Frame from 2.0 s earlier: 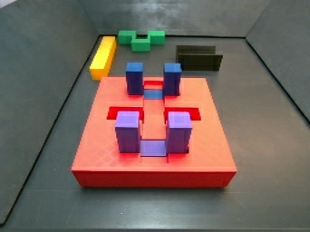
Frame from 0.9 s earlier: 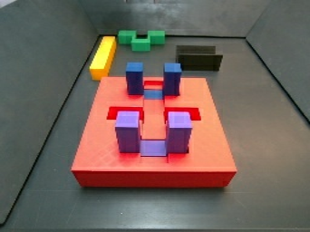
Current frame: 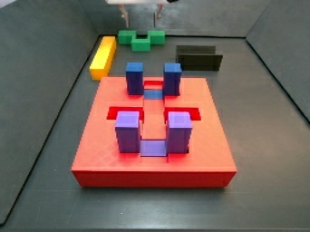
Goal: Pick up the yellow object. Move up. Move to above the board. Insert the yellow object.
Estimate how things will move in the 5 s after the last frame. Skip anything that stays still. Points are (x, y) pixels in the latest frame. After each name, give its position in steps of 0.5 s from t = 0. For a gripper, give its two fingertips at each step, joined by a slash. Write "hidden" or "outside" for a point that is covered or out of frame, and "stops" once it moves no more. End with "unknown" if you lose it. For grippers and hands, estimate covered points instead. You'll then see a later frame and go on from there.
gripper: (154, 25)/(128, 25) (153, 35)/(128, 36) (155, 37)/(131, 38) (155, 41)/(131, 41) (153, 42)/(128, 42) (155, 44)/(130, 44) (144, 43)/(116, 44) (123, 42)/(94, 43) (115, 46)/(87, 46) (117, 49)/(90, 49) (117, 53)/(90, 52)

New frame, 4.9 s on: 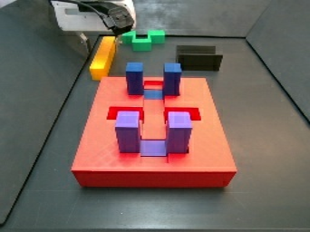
yellow rectangular bar: (103, 58) (101, 58) (100, 58) (101, 59) (100, 59) (99, 55) (94, 28) hidden hidden hidden hidden
gripper: (117, 52)/(90, 52) (117, 58)/(90, 58) (108, 58)/(96, 58) (109, 59)/(97, 59) (108, 59)/(96, 59) (107, 56)/(95, 56) (103, 28)/(90, 28) outside outside outside outside

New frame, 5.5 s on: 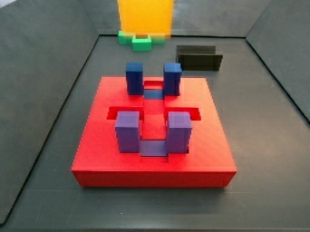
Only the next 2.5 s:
yellow rectangular bar: (146, 10) (159, 43) (172, 76) (167, 89) (162, 102) (158, 109)
gripper: outside (178, 38)/(151, 39) (180, 69)/(156, 70) (160, 86)/(136, 86) (163, 93)/(140, 94) (166, 108)/(145, 108)

